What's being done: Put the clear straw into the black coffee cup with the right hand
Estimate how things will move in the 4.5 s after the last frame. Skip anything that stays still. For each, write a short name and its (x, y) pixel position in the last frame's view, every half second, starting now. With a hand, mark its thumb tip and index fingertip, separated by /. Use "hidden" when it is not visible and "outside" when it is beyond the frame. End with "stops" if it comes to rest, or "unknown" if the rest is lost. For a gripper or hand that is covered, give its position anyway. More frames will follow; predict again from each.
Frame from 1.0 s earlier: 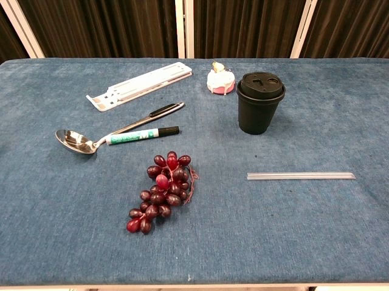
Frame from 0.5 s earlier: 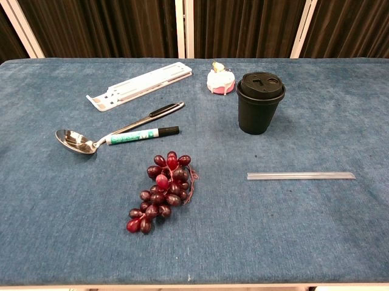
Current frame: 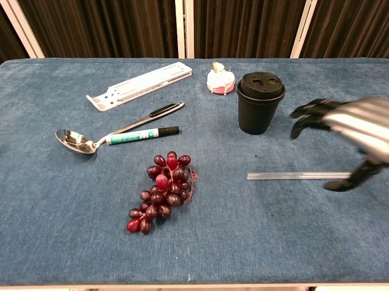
clear straw: (301, 176) (301, 176) (300, 174) (298, 154) (290, 81) (279, 13) (265, 22) (264, 30) (272, 50) (278, 72)
right robot hand: (325, 186)/(294, 136) (291, 183)/(279, 164) (286, 182)/(279, 171) (284, 164)/(281, 157) (284, 81)/(287, 74) (277, 7)/(281, 3) (262, 19)/(267, 13) (260, 28)/(265, 21) (271, 33)/(267, 23) (281, 35)/(266, 22)

